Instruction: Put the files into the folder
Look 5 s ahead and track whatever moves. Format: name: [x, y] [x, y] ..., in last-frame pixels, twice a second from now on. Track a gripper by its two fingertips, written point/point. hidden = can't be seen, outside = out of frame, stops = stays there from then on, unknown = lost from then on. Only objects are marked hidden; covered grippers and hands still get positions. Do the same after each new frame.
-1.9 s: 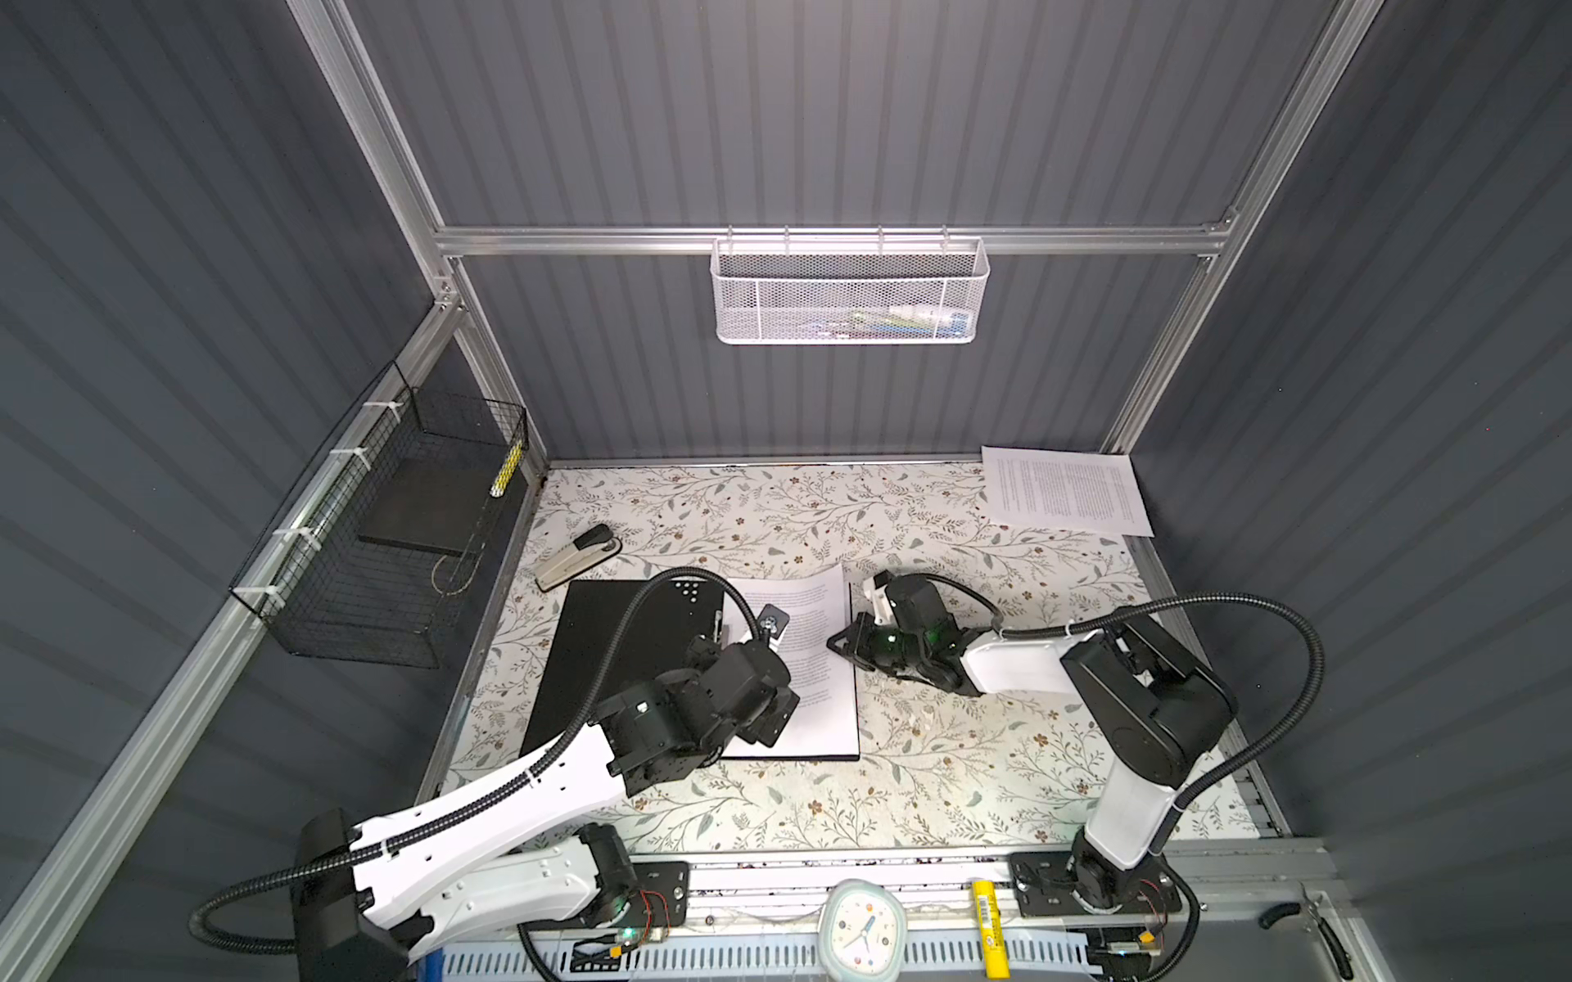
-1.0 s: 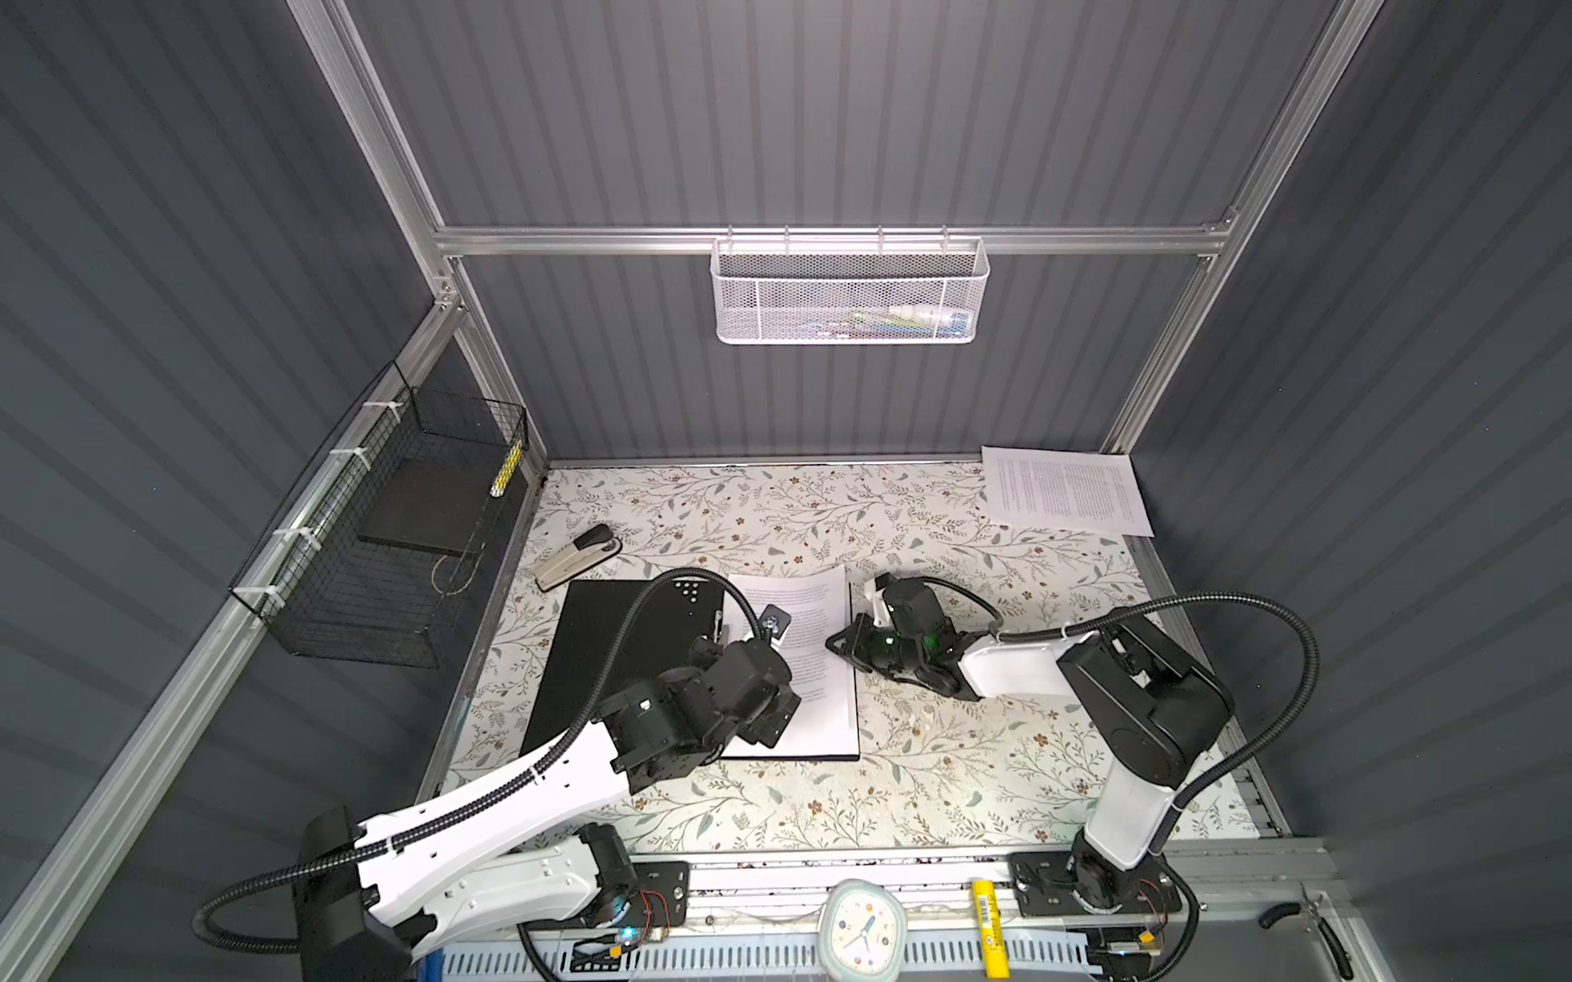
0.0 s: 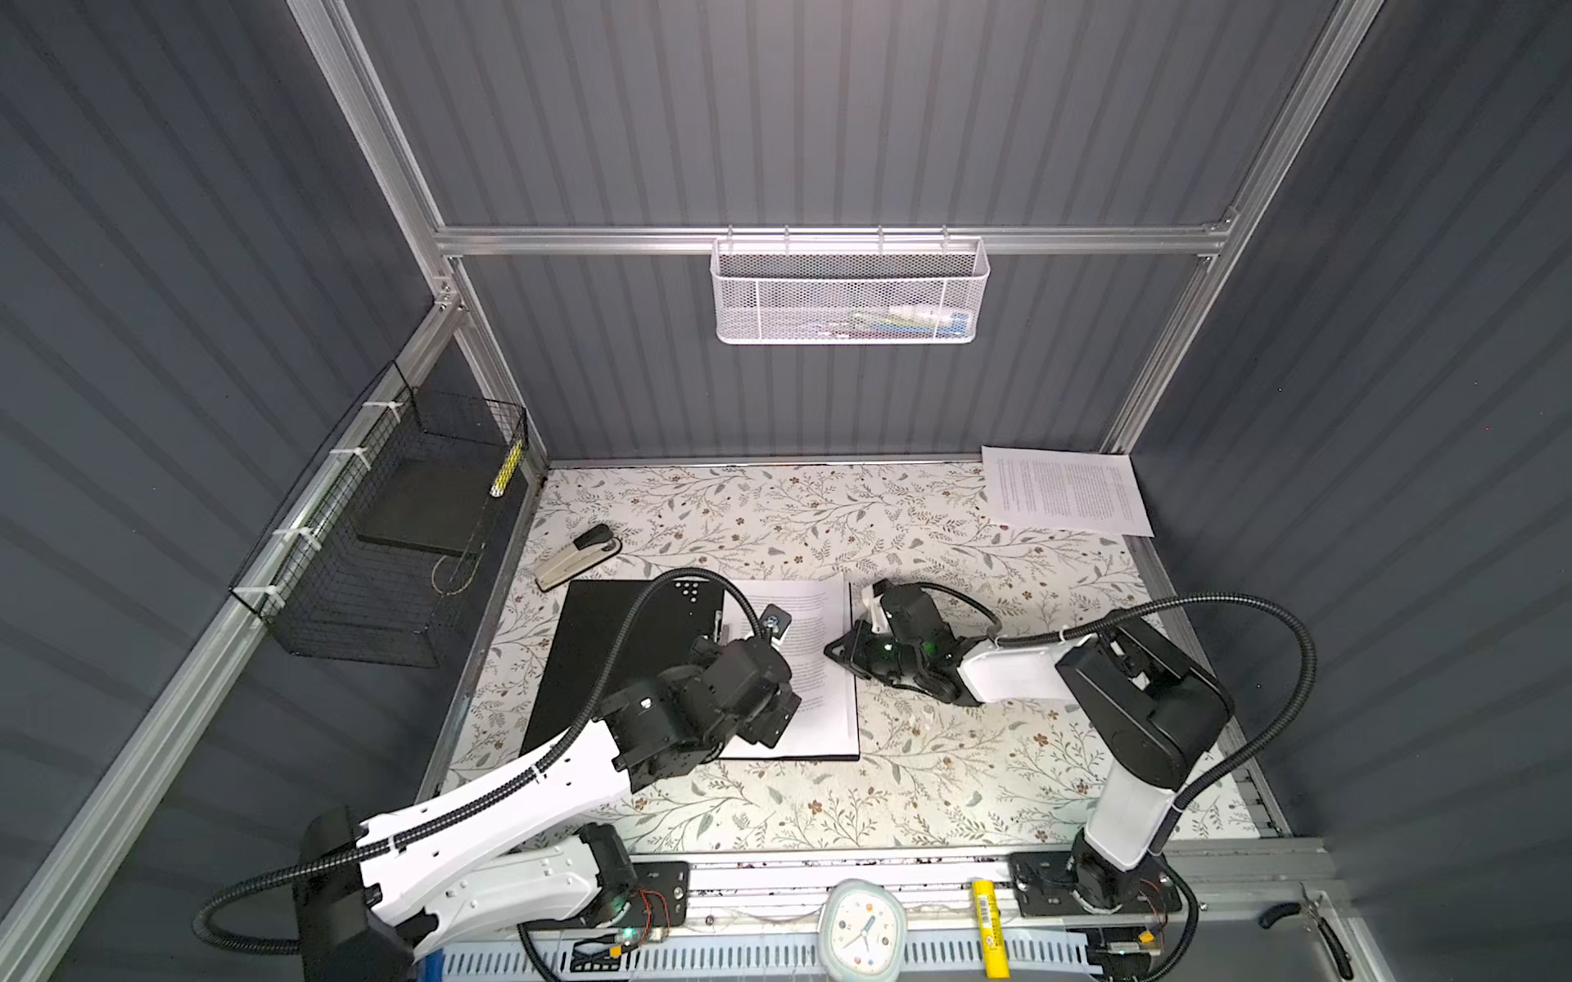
printed paper sheet: [1064, 491] [1064, 491] [1064, 491] [1064, 491] [1064, 491] [1064, 491] [1064, 491] [1056, 493] [1010, 557] [973, 626] [978, 626]
robot's left gripper: [723, 653]/[784, 691] [724, 654]/[784, 693] [725, 655]/[785, 694] [727, 656]/[786, 695] [729, 656]/[789, 696] [731, 657]/[790, 698] [732, 656]/[791, 697] [730, 654]/[790, 695] [726, 649]/[787, 689] [791, 640]/[851, 675] [914, 618]/[968, 649]
robot's right gripper: [826, 647]/[826, 647] [824, 646]/[829, 648] [826, 637]/[844, 647] [885, 580]/[930, 603] [979, 497]/[1019, 528] [983, 478]/[1018, 511] [986, 470]/[1017, 504] [983, 478]/[1012, 514] [945, 544]/[973, 583] [935, 651]/[969, 688] [1008, 605]/[1039, 648]

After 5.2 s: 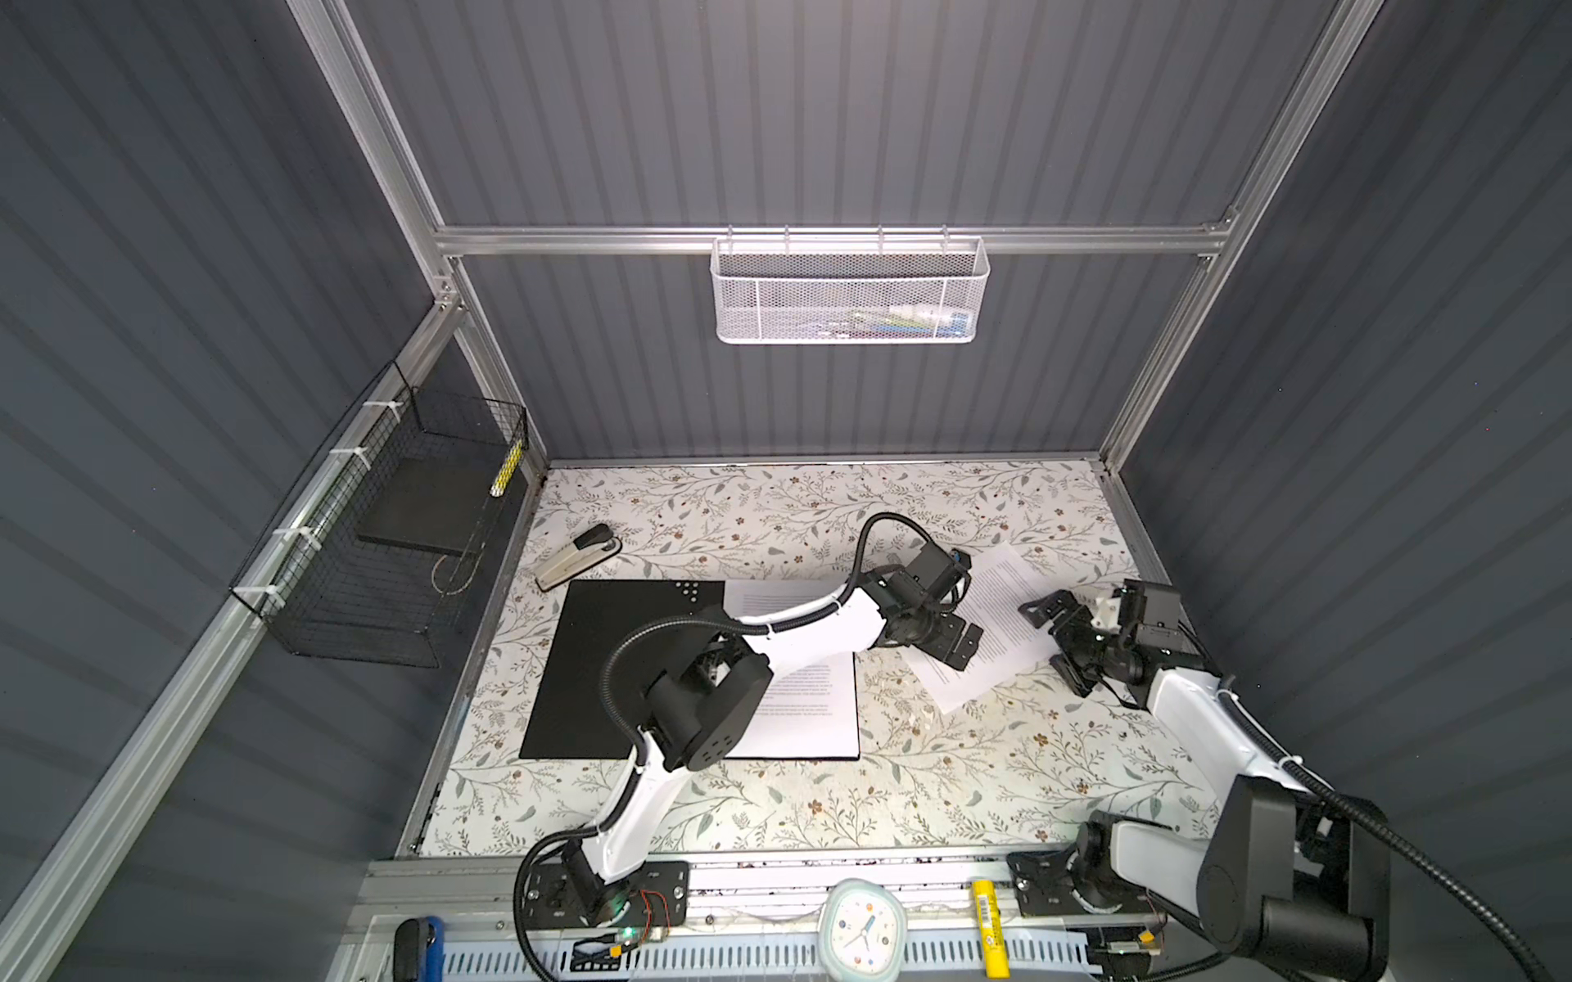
printed paper sheet: [980, 626] [982, 633] [982, 645] [976, 657] [973, 660] [970, 658] [968, 658] [971, 657] [978, 655] [975, 648] [936, 597]
robot's left gripper: [921, 620]/[973, 647] [914, 636]/[963, 661] [914, 678]/[965, 706] [915, 695]/[967, 724] [908, 696]/[961, 725] [908, 696]/[960, 726] [909, 695]/[961, 724] [909, 695]/[961, 724] [909, 695]/[961, 724] [910, 688]/[963, 717] [818, 611]/[881, 643]
robot's right gripper: [1025, 607]/[1054, 652] [1041, 616]/[1067, 663] [1059, 599]/[1086, 646] [1048, 578]/[1084, 620] [1017, 578]/[1058, 613] [999, 582]/[1036, 618] [978, 607]/[1001, 649] [978, 620]/[995, 659] [989, 645]/[995, 661] [997, 652]/[997, 652] [930, 575]/[930, 575]

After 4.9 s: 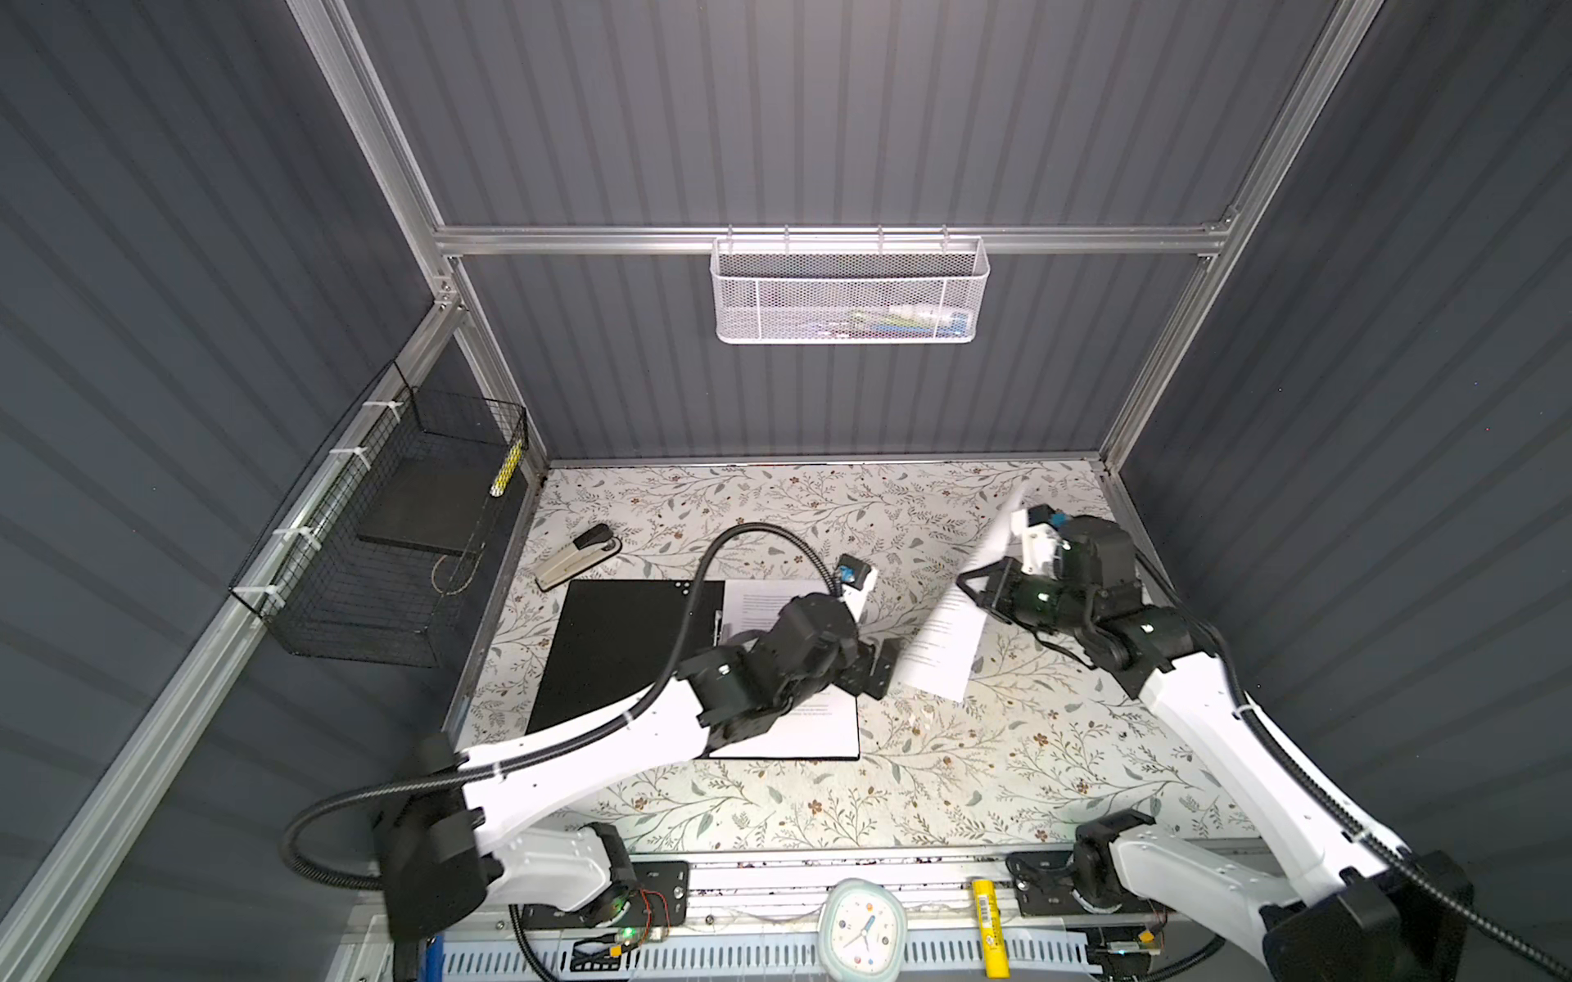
printed paper sheet: [960, 601] [843, 610] [804, 654] [797, 659] [790, 662] stops
robot's left gripper: [838, 611]/[901, 643] [718, 620]/[788, 653] [699, 647]/[766, 682] [713, 654]/[776, 692] [717, 657]/[780, 696] [718, 658]/[780, 697] [718, 658]/[780, 697] [719, 658]/[781, 698] [722, 661]/[783, 701] [712, 656]/[770, 668] [675, 654]/[686, 649]
robot's right gripper: [957, 580]/[957, 580] [831, 568]/[831, 568] [841, 650]/[841, 650] [828, 645]/[828, 645] [819, 649]/[819, 649] [814, 649]/[814, 649] [811, 650]/[811, 650] [807, 649]/[815, 652] [813, 645]/[833, 651] [838, 633]/[874, 641] [838, 638]/[878, 648]

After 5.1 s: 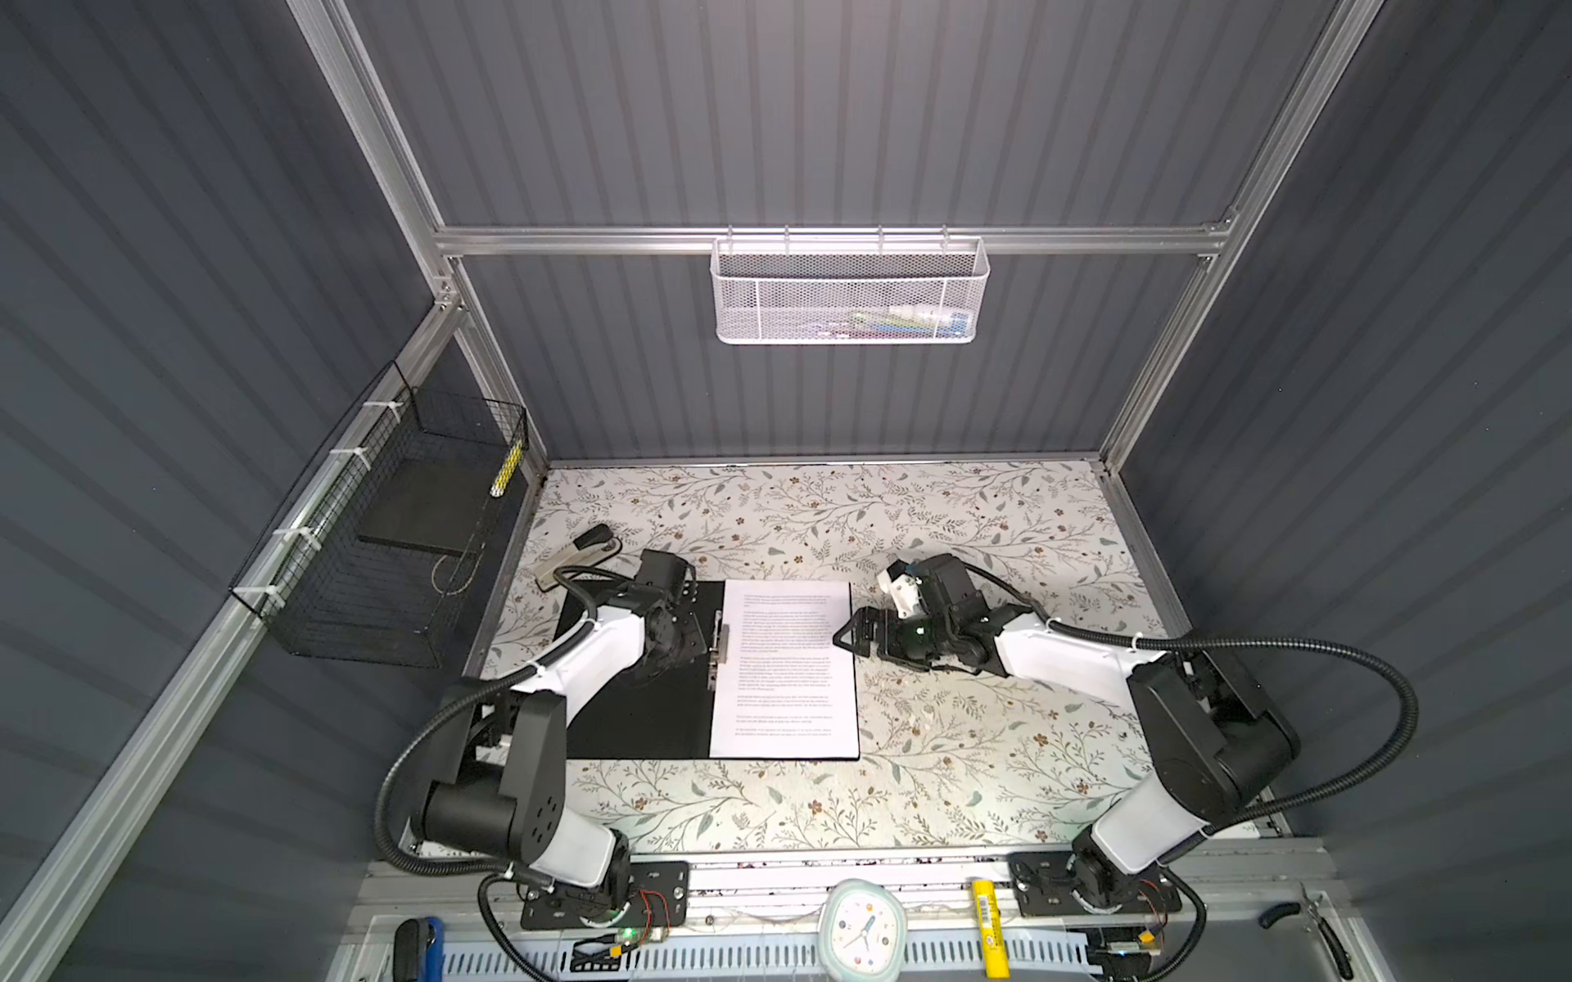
black folder: [695, 668] [697, 668] [731, 675] [793, 668] [816, 671] [838, 674] stops
printed paper sheet: [786, 668] [788, 668] [820, 675] [882, 668] [904, 668] [926, 668] stops
robot's left gripper: [680, 656]/[685, 654] [703, 662]/[703, 662] [741, 671]/[742, 671] [801, 664]/[802, 664] [852, 661]/[853, 660] [838, 658]/[848, 654] [757, 675]/[805, 660] [746, 712]/[794, 700] stops
robot's right gripper: [836, 637]/[876, 647] [838, 639]/[876, 651] [857, 627]/[892, 645] [912, 603]/[944, 630] [960, 587]/[992, 620] [951, 575]/[992, 599] [863, 577]/[899, 587] [824, 591]/[859, 598] [818, 601]/[852, 608] [812, 600]/[844, 609] [805, 599]/[836, 606]

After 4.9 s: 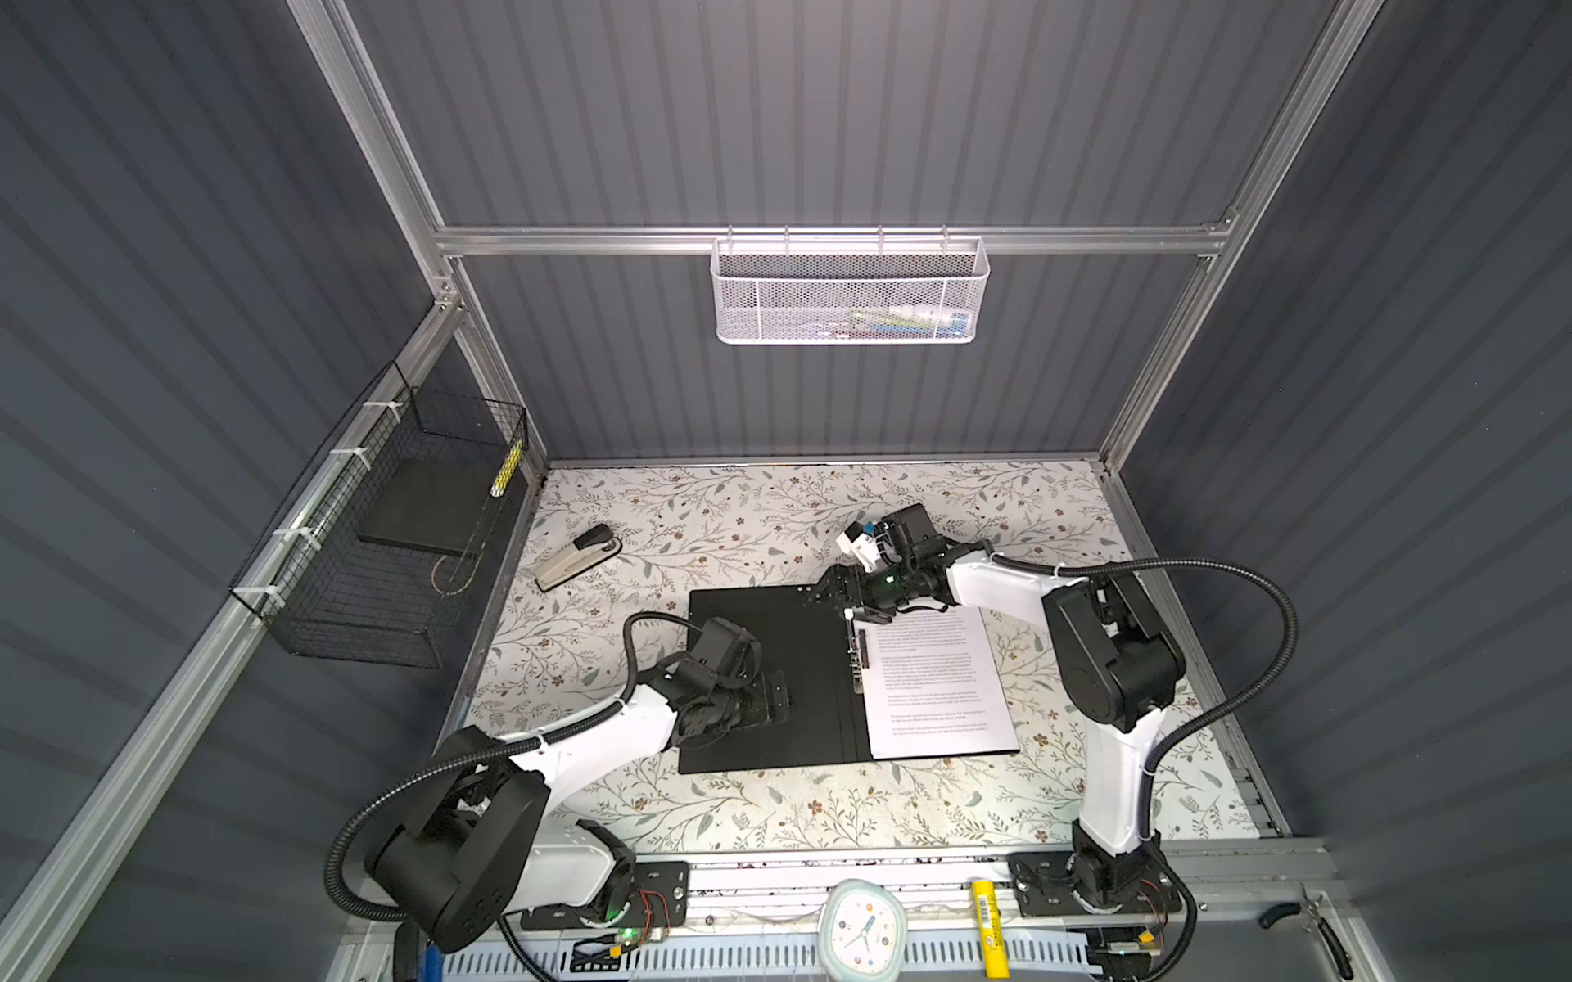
printed paper sheet: [931, 668] [931, 668] [933, 675] [933, 675] [933, 675] [933, 675] [933, 675] [933, 675] [928, 655] [922, 630] [926, 634]
robot's right gripper: [807, 601]/[839, 609] [812, 635]/[845, 641] [833, 613]/[872, 622] [866, 651]/[881, 671] [854, 636]/[863, 654] [851, 646]/[857, 658] [852, 645]/[856, 653] [852, 647]/[854, 651] [855, 650]/[855, 650] [851, 622]/[851, 622] [859, 637]/[859, 637]

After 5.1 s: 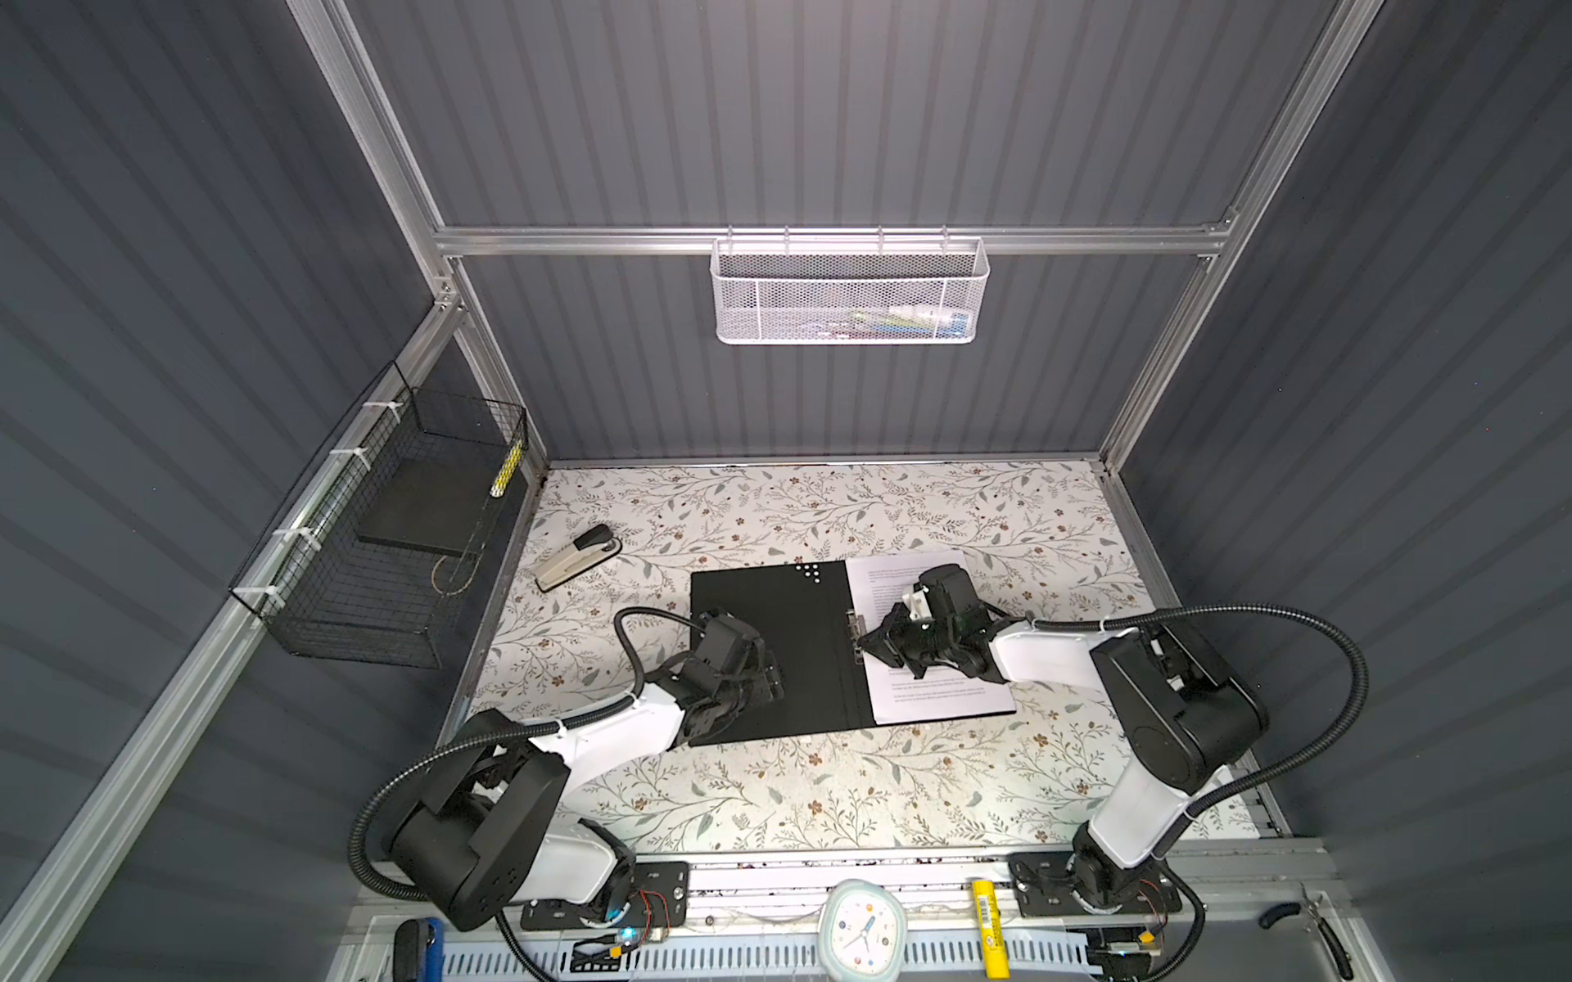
black folder: [845, 646] [841, 640] [837, 634] [833, 628] [838, 634] [843, 639] [845, 641] [847, 640] [850, 632] [850, 617] [850, 601]
printed paper sheet: [928, 638] [924, 630] [920, 622] [916, 614] [922, 622] [929, 631] [931, 633] [933, 632] [927, 628] [904, 621] [882, 614]
robot's left gripper: [739, 694]/[780, 677] [739, 693]/[765, 679] [741, 688]/[767, 675] [741, 686]/[767, 673] [741, 682]/[768, 668] [727, 684]/[780, 671] [663, 685]/[719, 662] [682, 668]/[733, 647] [700, 649]/[746, 628] [703, 626]/[745, 600] [774, 568]/[800, 550]
robot's right gripper: [862, 640]/[862, 640] [866, 648]/[866, 648] [867, 649]/[867, 649] [861, 638]/[861, 638] [862, 643]/[863, 644] [860, 648]/[888, 663] [955, 612]/[999, 639] [978, 612]/[1017, 646] [970, 593]/[1000, 629] [971, 586]/[999, 622] [926, 599]/[953, 632]

